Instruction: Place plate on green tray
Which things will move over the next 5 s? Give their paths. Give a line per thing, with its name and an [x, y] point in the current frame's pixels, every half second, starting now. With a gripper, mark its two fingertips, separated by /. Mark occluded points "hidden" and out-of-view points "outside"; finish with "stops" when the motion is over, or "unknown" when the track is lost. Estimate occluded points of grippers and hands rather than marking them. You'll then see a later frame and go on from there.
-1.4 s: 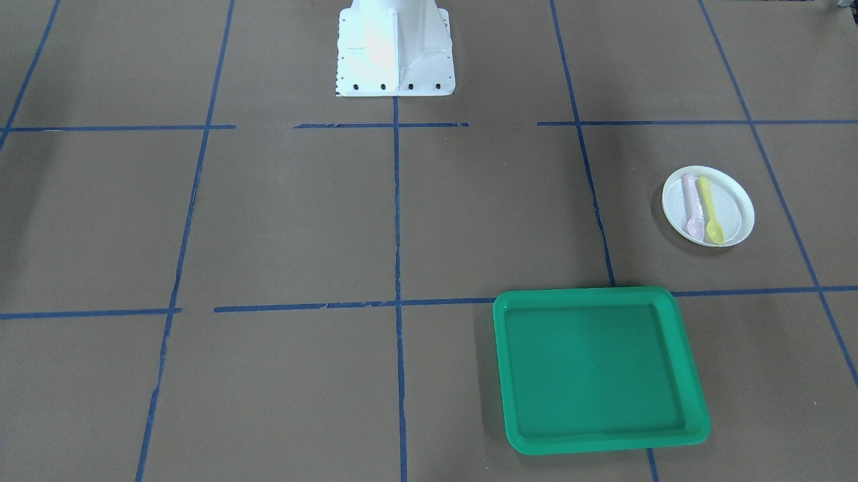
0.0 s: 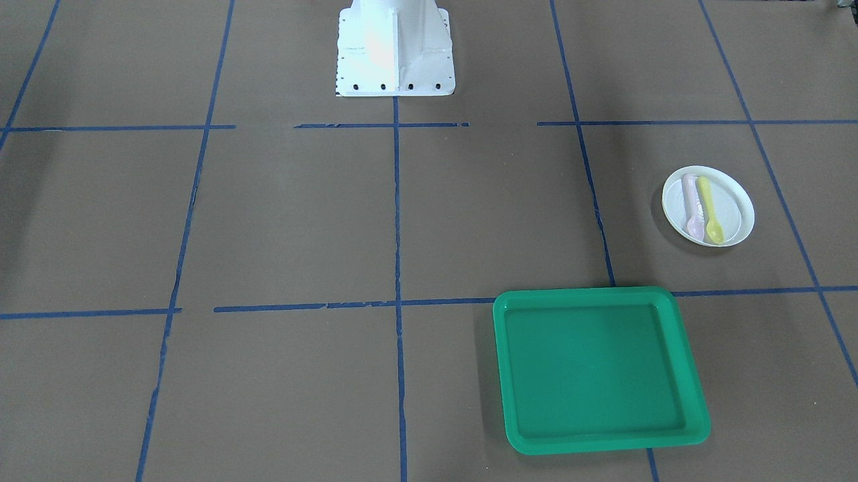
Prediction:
white plate: [708, 206] [708, 206] [708, 206] [708, 206] [708, 206] [708, 206] [696, 200] [682, 192] [656, 229] [634, 276] [615, 325]
yellow plastic spoon: [711, 212] [711, 212] [711, 212] [711, 212] [711, 212] [711, 212] [698, 205] [683, 198] [658, 233] [637, 280] [619, 328]
pink plastic spoon: [693, 208] [693, 208] [693, 208] [693, 208] [693, 208] [693, 208] [680, 201] [664, 194] [638, 231] [617, 280] [598, 330]
robot's left gripper: outside outside/[850, 176] [827, 199]/[788, 203] [788, 202]/[751, 204] [775, 202]/[740, 203] [760, 205]/[741, 206] [749, 206]/[745, 206] [724, 194]/[723, 194] [697, 217]/[696, 217] [678, 288]/[677, 288] [656, 335]/[655, 335]

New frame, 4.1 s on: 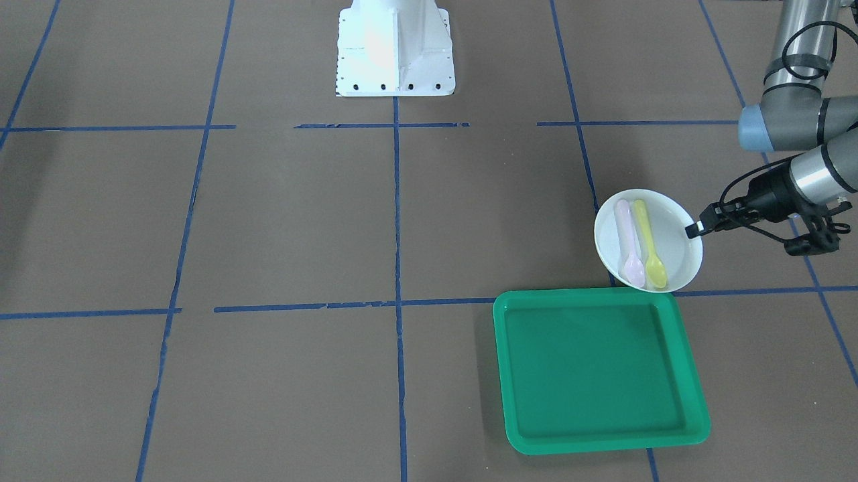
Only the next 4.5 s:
white plate: [648, 241] [629, 290] [610, 339] [599, 367] stops
yellow plastic spoon: [650, 245] [632, 293] [614, 342] [602, 370] stops
pink plastic spoon: [630, 244] [611, 294] [593, 345] [581, 374] stops
robot's left gripper: [689, 236]/[688, 236] [675, 307]/[674, 307] [649, 338]/[648, 338] [645, 336]/[637, 341] [670, 307]/[645, 318] [735, 252]/[705, 253] [846, 189]/[807, 185] outside outside outside

